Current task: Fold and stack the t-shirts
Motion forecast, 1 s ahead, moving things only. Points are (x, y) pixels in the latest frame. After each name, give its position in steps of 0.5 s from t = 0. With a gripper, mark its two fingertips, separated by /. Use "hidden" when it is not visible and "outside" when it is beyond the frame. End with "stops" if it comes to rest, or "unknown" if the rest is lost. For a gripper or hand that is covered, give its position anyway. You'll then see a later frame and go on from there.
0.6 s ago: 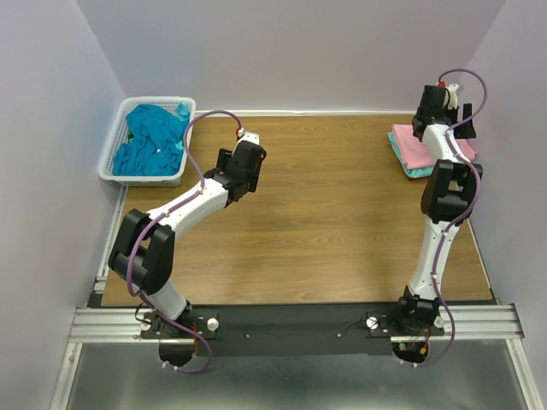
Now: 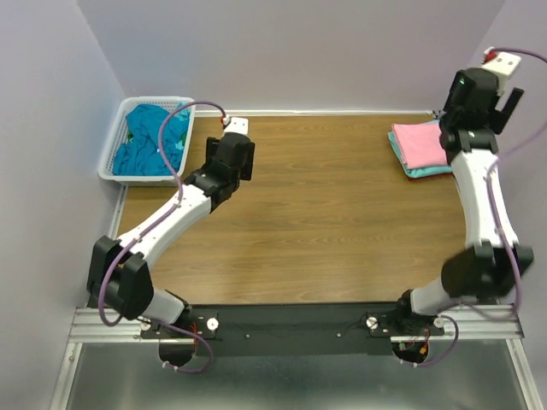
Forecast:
robot's left gripper: (217, 161)/(240, 164) (183, 160)/(210, 155) (171, 188)/(199, 182)
robot's right gripper: (469, 102)/(502, 114) (464, 152)/(498, 170) (426, 180)/(456, 193)

